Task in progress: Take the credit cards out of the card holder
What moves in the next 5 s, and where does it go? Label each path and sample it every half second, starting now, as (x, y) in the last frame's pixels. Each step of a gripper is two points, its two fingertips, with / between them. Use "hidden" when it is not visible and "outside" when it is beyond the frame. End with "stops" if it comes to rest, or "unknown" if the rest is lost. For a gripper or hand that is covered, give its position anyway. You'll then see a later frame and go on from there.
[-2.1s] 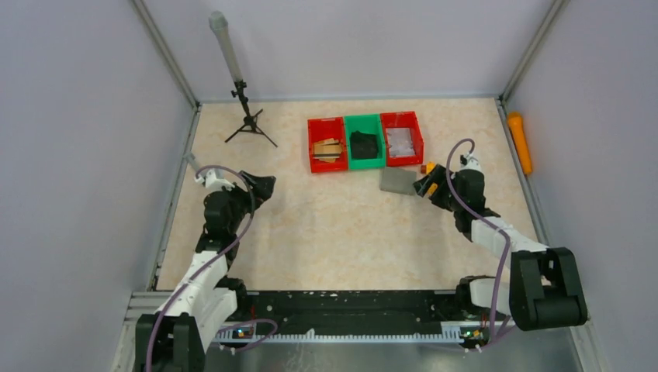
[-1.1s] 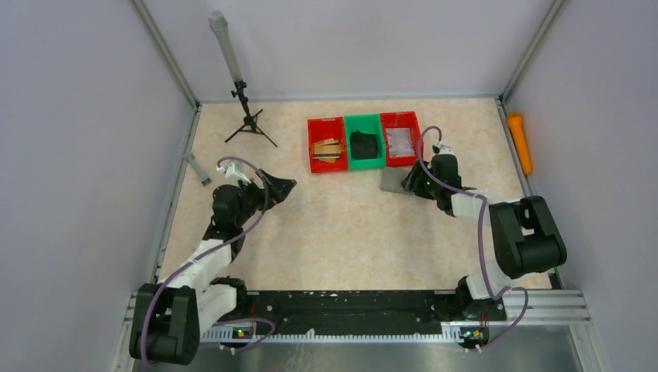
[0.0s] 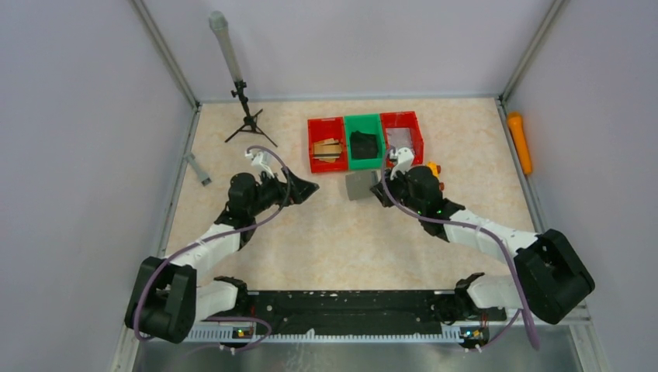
grey card holder: (362, 185) (358, 188) (353, 193) (348, 197) (350, 193) (340, 208) (343, 211) stops
robot's left gripper: (301, 187)/(317, 185) (314, 190)/(329, 186) (325, 191)/(336, 186) (325, 193)/(338, 188) (325, 195)/(338, 189) (318, 189)/(332, 183) (314, 196)/(329, 190) (312, 205)/(328, 200) (320, 214)/(332, 211) (330, 207)/(337, 204) (338, 199)/(338, 199)
robot's right gripper: (372, 187)/(372, 187) (366, 192)/(366, 192) (359, 197)/(359, 197) (357, 199)/(357, 199) (366, 195)/(366, 195) (351, 213)/(354, 207) (341, 225)/(355, 200) (350, 201)/(367, 189) (350, 210)/(360, 205) (349, 214)/(354, 211) (352, 207)/(366, 203)

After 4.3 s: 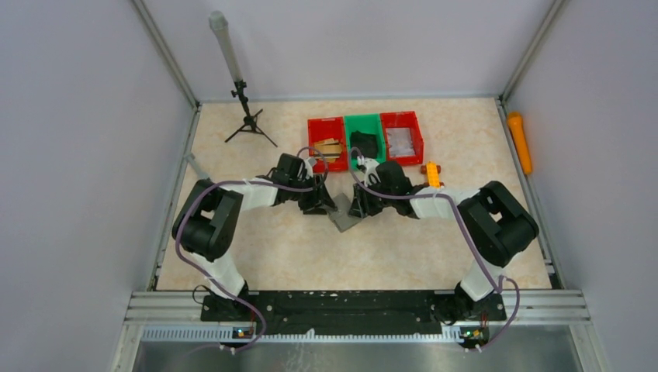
grey card holder: (344, 212) (346, 211) (347, 211) (349, 209) (349, 203) (350, 201) (355, 204) stops
robot's left gripper: (328, 212)/(337, 208) (336, 200)/(336, 200) (339, 201)/(339, 201) (340, 197)/(340, 197) (340, 193)/(340, 193) (337, 191)/(339, 191) (335, 195)/(344, 197) (343, 201)/(356, 206) (342, 197)/(352, 200) (318, 194)/(326, 195) (315, 198)/(331, 199)
robot's right gripper: (349, 213)/(355, 210) (348, 211)/(358, 208) (357, 201)/(373, 199) (353, 202)/(367, 200) (353, 198)/(358, 195) (356, 194)/(357, 194) (362, 197)/(362, 197) (360, 199)/(360, 199) (361, 197)/(361, 197) stops

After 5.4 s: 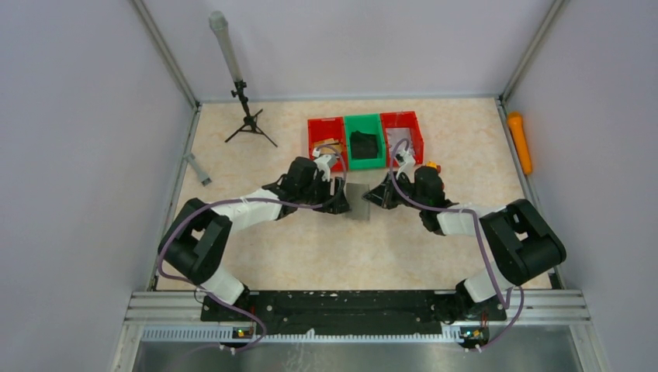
robot's left gripper: (336, 206)/(351, 209) (341, 205)/(341, 205) (340, 207)/(340, 207) (346, 202)/(346, 202) (343, 200)/(343, 200) (340, 198)/(340, 198) (338, 197)/(338, 197) (331, 196)/(331, 196) stops
robot's right gripper: (364, 195)/(365, 195) (364, 195)/(364, 195) (368, 194)/(386, 195) (365, 191)/(380, 189) (355, 200)/(370, 194) (353, 202)/(368, 198) (357, 199)/(368, 196) (367, 201)/(386, 197) (377, 188)/(398, 186) (365, 194)/(379, 189) (345, 211)/(352, 206)

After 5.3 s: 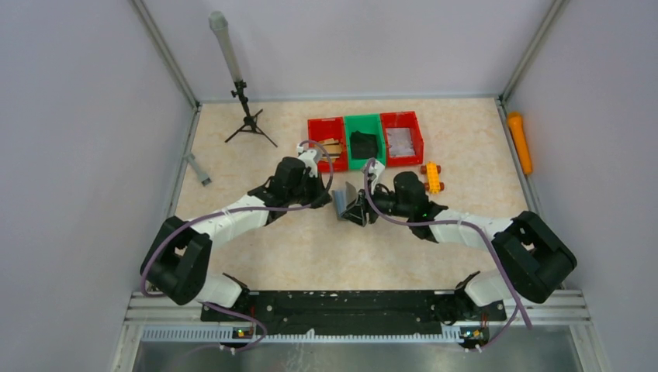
grey card holder: (347, 202) (350, 203) (351, 204) stops
robot's left gripper: (331, 198)/(331, 198) (333, 195)/(333, 195) (333, 195)/(333, 195) (328, 197)/(328, 197) (324, 198)/(324, 198) (324, 205)/(335, 205) (331, 209)/(343, 208) (340, 205)/(343, 205) stops
robot's right gripper: (341, 215)/(346, 208) (343, 205)/(344, 204) (348, 206)/(349, 205) (363, 198)/(364, 197) (368, 200)/(371, 199) (366, 200)/(369, 199) (364, 202)/(366, 201) (355, 206)/(357, 205) (353, 207)/(358, 205) (347, 206)/(360, 201) (343, 209)/(355, 204)

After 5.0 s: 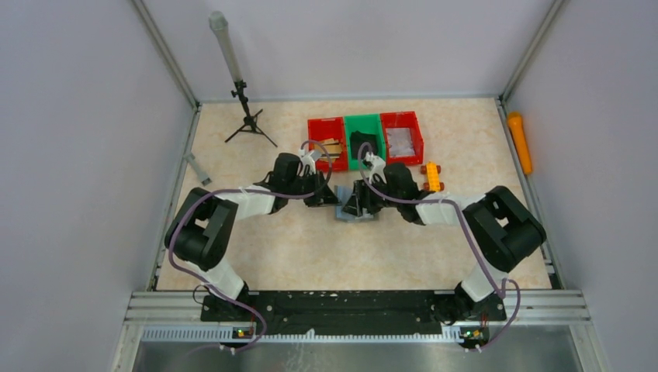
robot's right gripper: (343, 209)/(355, 204) (344, 211)/(353, 208) (350, 207)/(359, 205) (370, 195)/(384, 192) (349, 204)/(361, 195) (338, 209)/(351, 201) (340, 213)/(354, 206) (339, 214)/(351, 208) (345, 209)/(346, 208) (352, 205)/(352, 205) (352, 206)/(352, 206)

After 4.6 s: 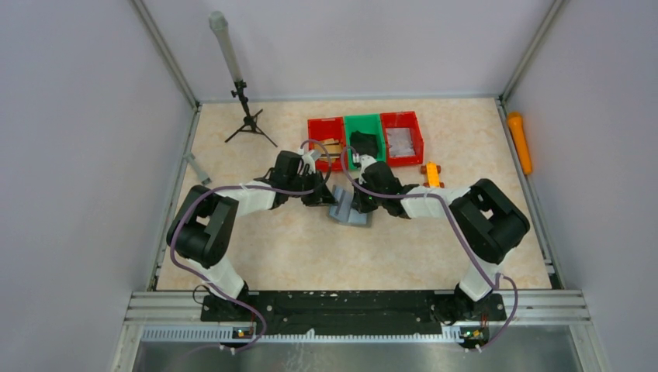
robot's right gripper: (352, 205)/(352, 205) (352, 206)/(352, 206) (350, 207)/(350, 207) (350, 207)/(350, 207) (349, 208)/(349, 208) (348, 209)/(348, 209) (349, 209)/(349, 209) (349, 206)/(360, 203) (349, 200)/(364, 194) (355, 200)/(373, 196) (358, 203)/(367, 202)

